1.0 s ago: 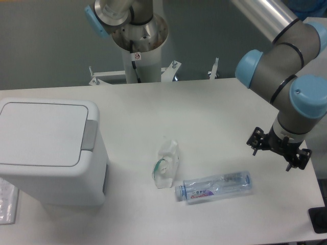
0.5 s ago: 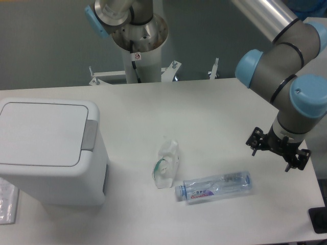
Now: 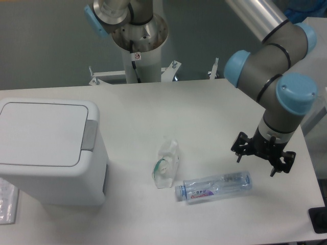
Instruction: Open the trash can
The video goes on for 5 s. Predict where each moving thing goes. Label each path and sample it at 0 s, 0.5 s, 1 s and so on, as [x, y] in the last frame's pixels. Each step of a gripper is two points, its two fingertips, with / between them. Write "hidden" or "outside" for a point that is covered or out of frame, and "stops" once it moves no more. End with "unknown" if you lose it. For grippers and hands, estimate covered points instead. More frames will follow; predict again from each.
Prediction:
white trash can lid: [42, 134] [42, 134] [42, 134] [42, 134] [42, 134] [42, 134] [42, 134] [42, 134] [35, 129] [4, 114] [3, 121]
gripper: [265, 181]/[235, 169] [256, 188]/[221, 180] [196, 182]/[158, 173] [147, 172]/[106, 161] [133, 167]/[95, 157] [129, 160]/[92, 149] [129, 159]/[92, 150] [127, 161]/[90, 152] [127, 162]/[91, 152] [126, 162]/[89, 153] [135, 167]/[95, 157]

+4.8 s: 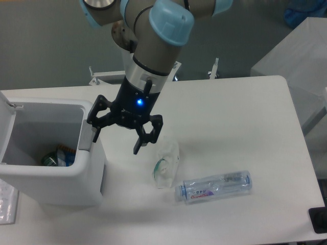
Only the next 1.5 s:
gripper: [127, 163]/[89, 153] [196, 175]/[158, 166] [263, 176]/[228, 170] [277, 181]/[241, 175]

